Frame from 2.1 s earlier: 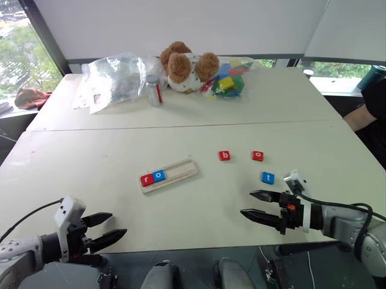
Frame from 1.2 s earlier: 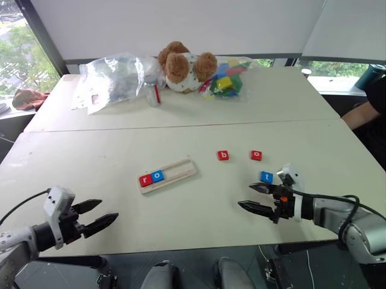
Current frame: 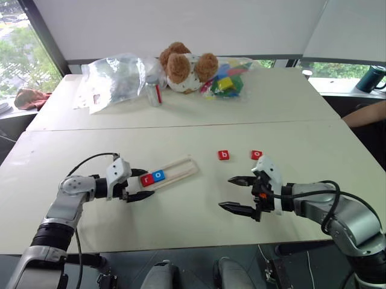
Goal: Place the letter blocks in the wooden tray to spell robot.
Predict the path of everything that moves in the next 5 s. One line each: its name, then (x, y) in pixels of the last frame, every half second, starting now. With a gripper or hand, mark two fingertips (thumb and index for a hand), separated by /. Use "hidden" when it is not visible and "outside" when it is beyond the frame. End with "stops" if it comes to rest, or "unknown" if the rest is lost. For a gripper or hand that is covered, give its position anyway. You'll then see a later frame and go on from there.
wooden tray: (169, 175) (184, 179) (197, 182) stops
red letter r block: (147, 180) (160, 180) (175, 181) stops
blue letter o block: (159, 176) (173, 178) (186, 180) stops
red letter b block: (224, 155) (224, 155) (224, 155) (230, 151) (237, 146) (250, 154) (245, 184) (244, 187) stops
left gripper: (148, 172)/(155, 192) (163, 172)/(166, 193) (178, 171)/(179, 195) (171, 167)/(174, 191) (162, 162)/(168, 186) (160, 159)/(167, 183) (162, 160)/(169, 184) (160, 161)/(166, 186) (157, 166)/(161, 192) (155, 172)/(159, 199) (152, 169)/(158, 194)
right gripper: (227, 181)/(218, 204) (244, 163)/(230, 182) (252, 154)/(232, 163) (244, 147)/(226, 155) (245, 143)/(233, 148) (255, 152)/(245, 156) (252, 182)/(239, 184) (252, 181)/(236, 186) (244, 175)/(240, 200) (243, 177)/(245, 200) (238, 179)/(238, 193)

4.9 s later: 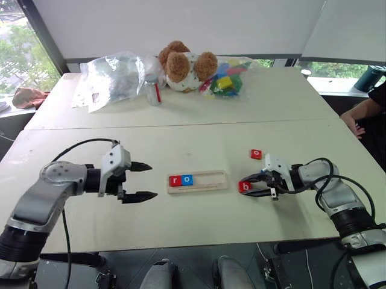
red letter r block: (175, 181) (174, 181) (173, 181) (173, 180) (172, 178) (172, 176) stops
blue letter o block: (186, 180) (186, 180) (185, 180) (184, 179) (184, 177) (183, 175) stops
red letter b block: (245, 187) (227, 184) (210, 181) (195, 178) (195, 175) (194, 173) stops
left gripper: (153, 168)/(158, 194) (152, 171)/(158, 196) (150, 174)/(158, 199) (150, 176)/(157, 201) (151, 176)/(159, 200) (153, 176)/(160, 200) (154, 175)/(162, 199) (154, 173)/(163, 197) (161, 166)/(170, 189) stops
right gripper: (241, 180)/(242, 193) (224, 177)/(224, 190) (206, 174)/(207, 187) (192, 172)/(192, 184) (192, 166)/(193, 182) (193, 160)/(193, 180) (193, 155)/(193, 177) (200, 139)/(198, 161) (253, 147)/(236, 152) (261, 151)/(242, 154) (258, 155)/(242, 160)

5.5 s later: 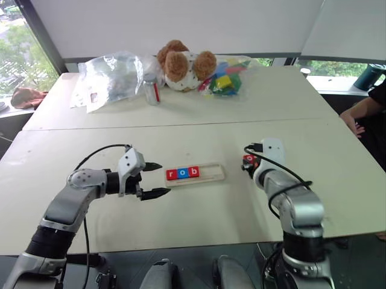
red letter o block: (249, 160) (240, 181) (239, 184) (239, 184) (229, 174) (218, 165) (206, 168) stops
left gripper: (163, 167)/(171, 189) (157, 164)/(165, 186) (157, 164)/(165, 187) (151, 164)/(159, 187) (151, 163)/(159, 186) (151, 162)/(159, 186) (153, 164)/(161, 187) (154, 167)/(162, 190) (154, 167)/(163, 190) (155, 165)/(164, 187) (156, 165)/(165, 187)
right gripper: (255, 160)/(243, 165) (247, 180)/(234, 182) (254, 160)/(233, 169) (242, 167)/(243, 194) (230, 162)/(231, 183) (218, 157)/(219, 172) (205, 162)/(207, 175) (203, 163)/(206, 177) (202, 159)/(206, 177) (203, 151)/(208, 174) (202, 146)/(206, 170)

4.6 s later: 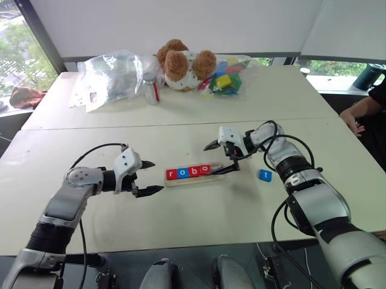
blue letter t block: (265, 176) (265, 176) (265, 176) (264, 175) (255, 171) (245, 170) (237, 177) (239, 177) (235, 174) (223, 167) (215, 166)
left gripper: (156, 164)/(164, 187) (156, 165)/(165, 187) (167, 157)/(176, 182) (177, 160)/(183, 185) (173, 161)/(180, 185) (169, 163)/(177, 186) (167, 162)/(174, 186) (157, 162)/(163, 186) stops
right gripper: (203, 150)/(208, 173) (201, 145)/(205, 169) (261, 129)/(238, 136) (280, 173)/(261, 175) (264, 169)/(249, 172) (252, 168)/(238, 171) (246, 171)/(227, 177) (245, 164)/(238, 183) (236, 162)/(235, 183) (223, 159)/(223, 174) (214, 160)/(214, 173)

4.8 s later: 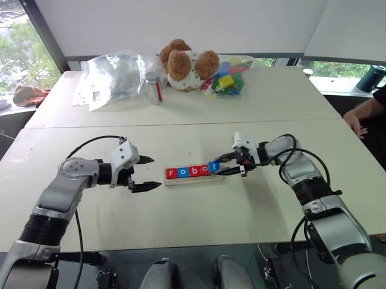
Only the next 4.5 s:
right gripper: (213, 161)/(213, 173) (215, 160)/(215, 173) (216, 159)/(217, 172) (216, 156)/(217, 169) (217, 158)/(218, 171) (214, 162)/(216, 174) (212, 163)/(214, 176) (211, 158)/(216, 180) (212, 152)/(215, 175) (210, 148)/(213, 172)
human hand: (361, 126)/(367, 129) (359, 131)/(347, 126) (363, 139)/(349, 129) outside outside outside (349, 121)/(342, 120) (355, 132)/(349, 129) stops

